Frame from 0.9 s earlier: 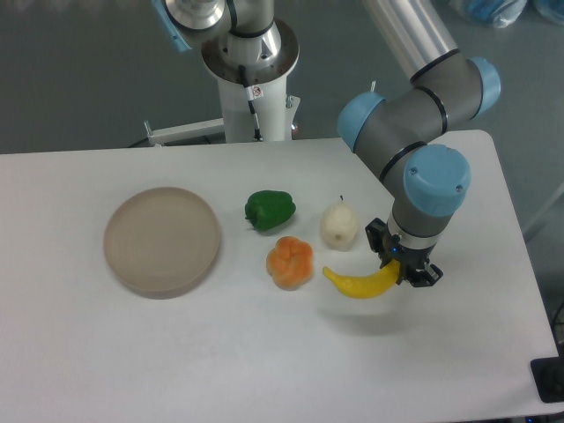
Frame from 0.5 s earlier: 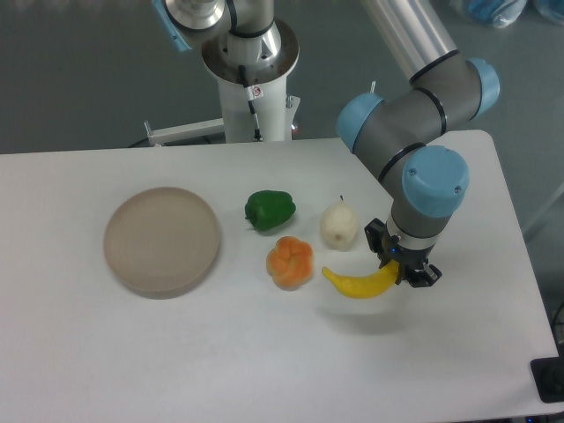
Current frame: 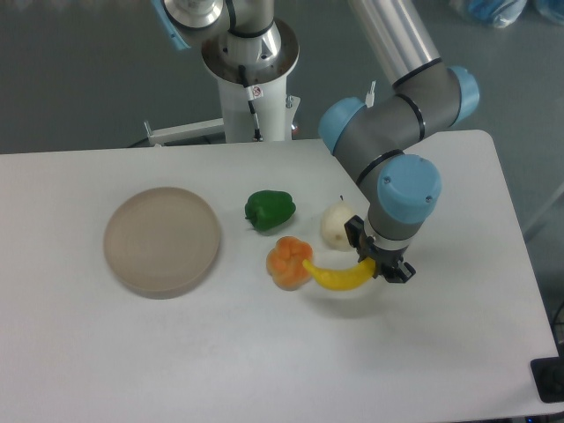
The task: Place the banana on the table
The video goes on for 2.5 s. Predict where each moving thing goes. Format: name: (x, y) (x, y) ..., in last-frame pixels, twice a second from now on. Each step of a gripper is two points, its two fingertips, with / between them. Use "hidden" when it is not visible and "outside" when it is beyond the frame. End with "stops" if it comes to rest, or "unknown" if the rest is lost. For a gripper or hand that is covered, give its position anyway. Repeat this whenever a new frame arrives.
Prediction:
yellow banana: (349, 273) (351, 274) (362, 289) (372, 298) stops
gripper: (371, 271)/(371, 271) (366, 265)/(365, 264) (385, 285)/(378, 278) (401, 307)/(376, 283) (415, 309)/(379, 276) (443, 302)/(402, 265)

